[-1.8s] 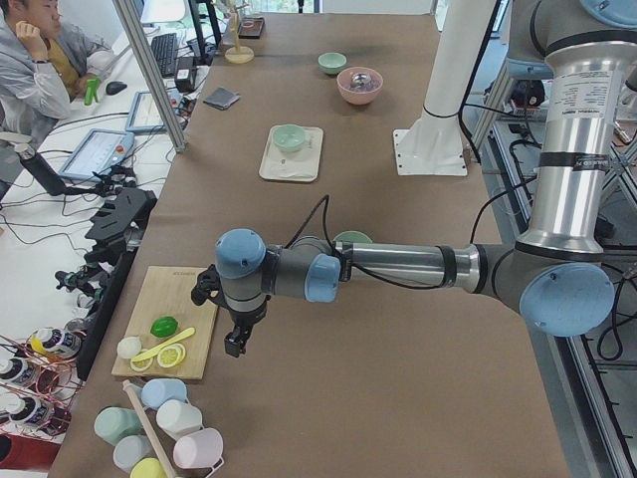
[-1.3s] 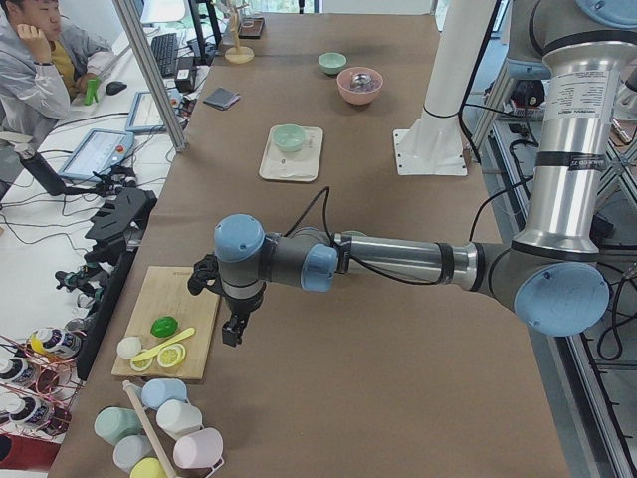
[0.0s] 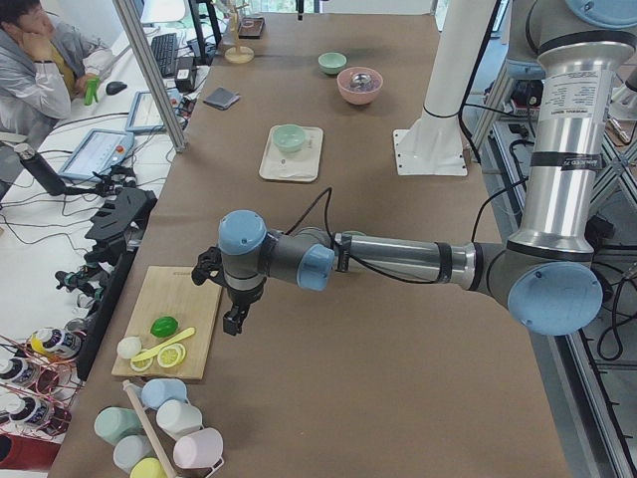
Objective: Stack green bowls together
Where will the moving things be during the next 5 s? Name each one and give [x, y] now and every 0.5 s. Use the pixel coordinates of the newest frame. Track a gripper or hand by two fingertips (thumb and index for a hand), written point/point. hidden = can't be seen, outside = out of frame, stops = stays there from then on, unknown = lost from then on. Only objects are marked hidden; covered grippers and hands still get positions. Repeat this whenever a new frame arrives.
green bowl: [331, 63] [331, 63] [331, 63] [331, 63] [330, 63] [330, 64] [321, 65] [309, 75] [298, 94] [286, 112] [286, 127]
robot's left gripper: [238, 331]/[256, 300] [236, 328]/[254, 298] [236, 328]/[254, 297] [237, 327]/[255, 296] [239, 324]/[255, 293] [239, 323]/[256, 292] [239, 323]/[256, 292] [241, 321]/[257, 290] [246, 311]/[258, 281] [253, 305]/[263, 275] [255, 307]/[265, 277]
robot's right gripper: [301, 21]/[299, 12] [301, 33]/[299, 25] [308, 42]/[305, 35] [317, 53]/[312, 47] [325, 59]/[320, 54] [326, 60]/[325, 59] [324, 60]/[323, 60] [302, 65]/[302, 65] [291, 86]/[291, 86] [287, 108]/[287, 108] [289, 118]/[289, 117]

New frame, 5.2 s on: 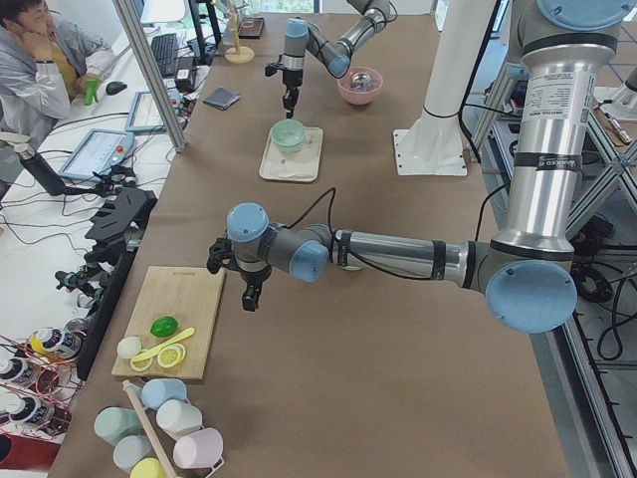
green bowl: [351, 250] [351, 250] [351, 250] [351, 250] [351, 250] [341, 230] [319, 187] [297, 145] [289, 130] stops
hand on the left: [22, 32]/[40, 29] [24, 34]/[42, 32] [25, 35]/[43, 34] [28, 37]/[45, 34] [32, 37]/[46, 33] [32, 38]/[45, 33] [28, 37]/[41, 33] [23, 36]/[36, 33] [25, 36]/[36, 33] [31, 37]/[39, 33] [36, 38]/[41, 33]
robot's left gripper: [255, 306]/[264, 277] [268, 285]/[275, 257] [318, 272]/[324, 246] [340, 277]/[345, 254] [351, 274]/[354, 257] [354, 257]/[354, 256] [321, 200]/[321, 199] [301, 147]/[301, 146] [289, 136]/[289, 135] [291, 135]/[291, 134] [289, 140]/[287, 128]
robot's right gripper: [288, 119]/[289, 118] [283, 113]/[290, 108] [277, 92]/[284, 88] [276, 89]/[283, 85] [277, 89]/[283, 84] [280, 68]/[286, 64] [298, 38]/[302, 34] [311, 32]/[313, 27] stops

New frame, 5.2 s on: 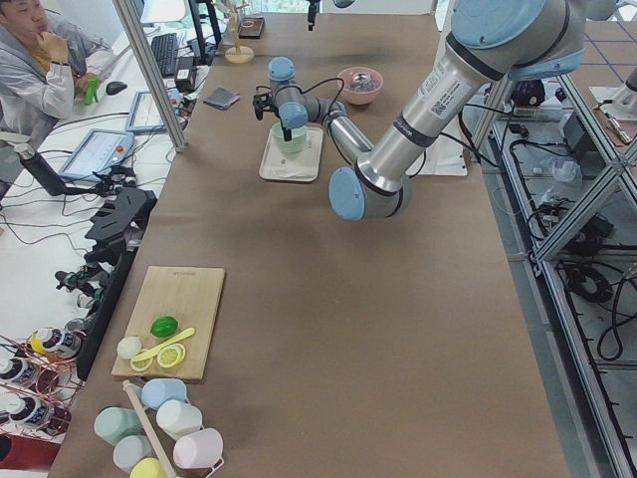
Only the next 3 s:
hand on the left: [39, 39]/[42, 33] [29, 34]/[35, 25] [22, 30]/[31, 20] [22, 30]/[30, 20] [25, 31]/[32, 22] stops
robot's left gripper: [288, 142]/[286, 124] [279, 165]/[282, 144] [264, 218]/[277, 197] [261, 273]/[275, 246] [263, 296]/[276, 267] [260, 302]/[275, 273] [262, 305]/[276, 275]
robot's right gripper: [311, 32]/[313, 27] [309, 33]/[311, 27] [306, 30]/[306, 22] stops

